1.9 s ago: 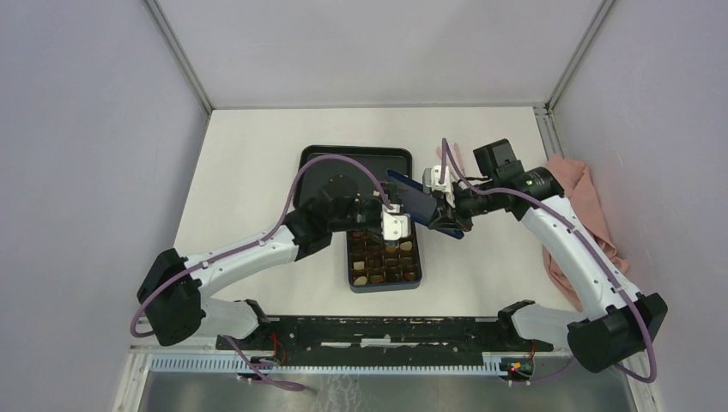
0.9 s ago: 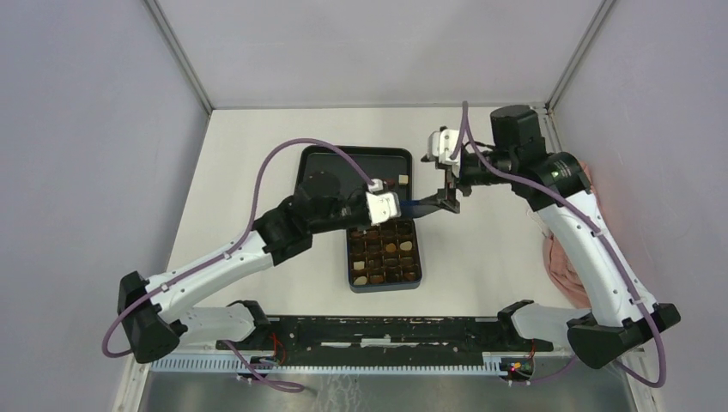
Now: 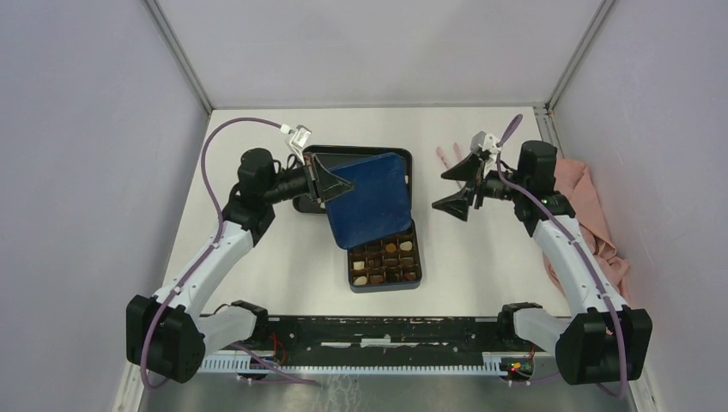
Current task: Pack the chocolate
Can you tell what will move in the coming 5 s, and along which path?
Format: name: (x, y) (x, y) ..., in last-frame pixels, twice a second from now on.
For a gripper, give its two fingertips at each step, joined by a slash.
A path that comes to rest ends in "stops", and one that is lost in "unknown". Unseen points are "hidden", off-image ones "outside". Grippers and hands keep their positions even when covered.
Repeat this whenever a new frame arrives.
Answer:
dark blue lid: (369, 200) (381, 205) (390, 217) (393, 242) (383, 258) (382, 254) stops
robot's left gripper: (353, 184)/(354, 185) (369, 187)/(369, 188) (378, 187)/(379, 190) (323, 167)/(346, 170) (307, 224)/(330, 218) (309, 231)/(329, 224) (312, 237)/(332, 230) (325, 245)/(341, 240) (339, 252)/(355, 249) (342, 250)/(357, 247) (346, 249)/(360, 247)
robot's right gripper: (432, 203)/(440, 176) (411, 223)/(411, 202) (410, 215)/(409, 213) (413, 240)/(412, 239) (399, 252)/(399, 252) (396, 249)/(396, 249) (398, 242)/(399, 243) (400, 243)/(401, 244) (402, 238)/(406, 240) (423, 224)/(430, 220) (405, 282)/(403, 278)

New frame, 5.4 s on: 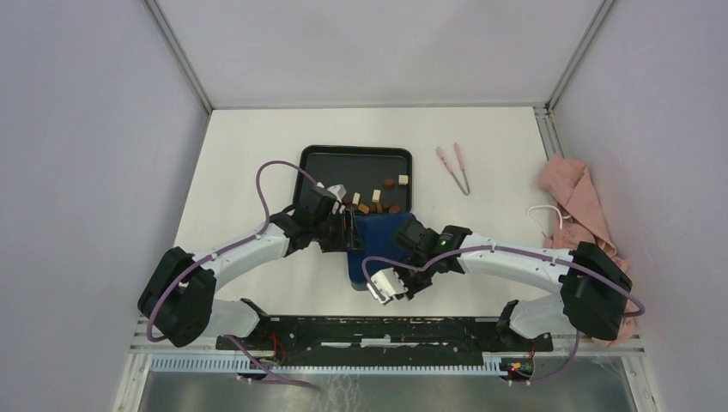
dark blue lid: (384, 249) (385, 247) (386, 247) (388, 247) (393, 245) (400, 243) (404, 242) stops
blue compartment box of chocolates: (383, 254) (385, 252) (386, 252) (388, 252) (393, 250) (400, 247) (404, 245) stops
robot's left gripper: (348, 248)/(363, 246) (348, 247)/(366, 245) (348, 246)/(366, 245) (349, 249)/(368, 248) (356, 245)/(371, 244) (364, 240)/(378, 240) (366, 239)/(379, 238) (369, 238)/(381, 238) (369, 240)/(379, 240) (356, 252)/(367, 251) (349, 263)/(350, 263)
robot's right gripper: (402, 291)/(400, 288) (414, 286)/(411, 282) (408, 254)/(406, 245) (418, 256)/(417, 250) (417, 252)/(416, 246) (418, 247)/(418, 240) (423, 223)/(423, 219) (410, 213)/(410, 210) (387, 218)/(387, 217) (423, 215)/(424, 209) (451, 230)/(451, 229)

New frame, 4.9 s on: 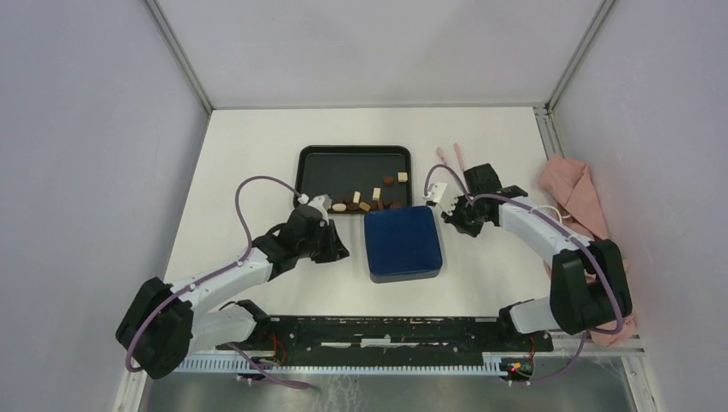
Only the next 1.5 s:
dark blue lid: (403, 242) (416, 244) (427, 245) (427, 245)
blue compartment box of chocolates: (403, 246) (415, 248) (425, 249) (425, 249)
robot's left gripper: (345, 253)/(348, 253) (395, 271)/(397, 272) (355, 247)/(371, 251) (347, 171)/(376, 179)
robot's right gripper: (458, 230)/(458, 229) (431, 205)/(431, 204) (445, 192)/(448, 177) (471, 152)/(500, 124)

